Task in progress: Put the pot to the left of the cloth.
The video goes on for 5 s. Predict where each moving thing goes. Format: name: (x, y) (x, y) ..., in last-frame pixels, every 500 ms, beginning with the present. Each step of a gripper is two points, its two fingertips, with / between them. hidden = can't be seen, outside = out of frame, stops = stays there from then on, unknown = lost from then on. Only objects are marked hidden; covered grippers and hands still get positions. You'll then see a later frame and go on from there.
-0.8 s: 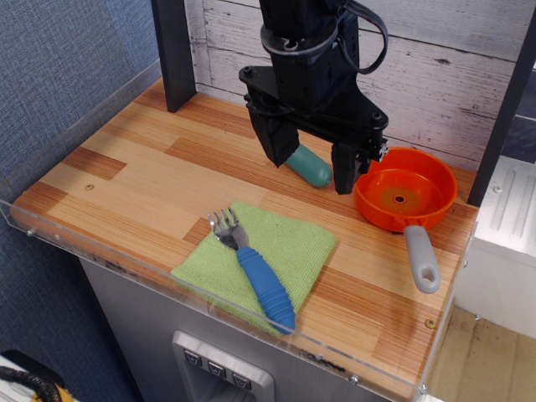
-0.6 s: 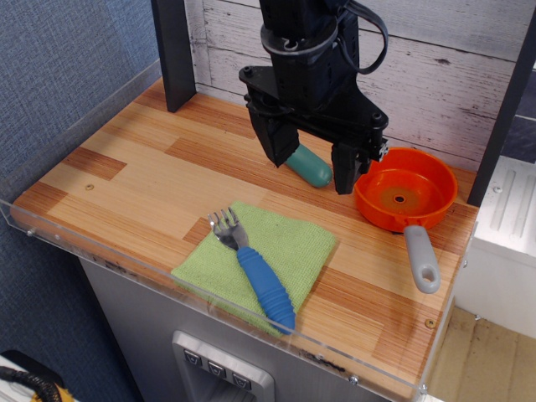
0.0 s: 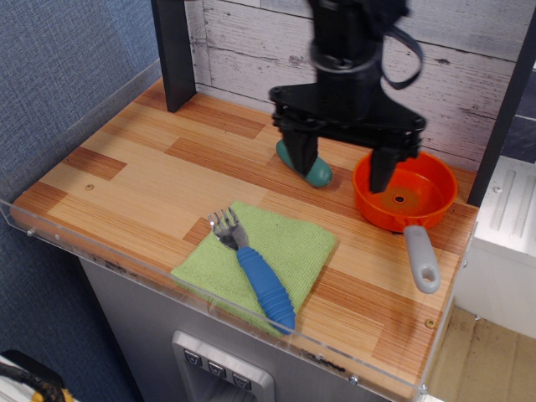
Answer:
orange pot with gray handle: (407, 199) (407, 199) (407, 199) (407, 199) (412, 197) (427, 180) (420, 147) (347, 132) (250, 135) (172, 153) (146, 169)
black robot gripper: (303, 175)/(377, 192) (334, 183)/(403, 184) (331, 198)/(394, 193) (340, 209)/(385, 202) (357, 213)/(380, 204) (372, 198)/(389, 188) (361, 164)/(379, 154) (289, 139)/(307, 134) (200, 134)/(216, 133) (126, 152)/(141, 151) (100, 174)/(115, 172)

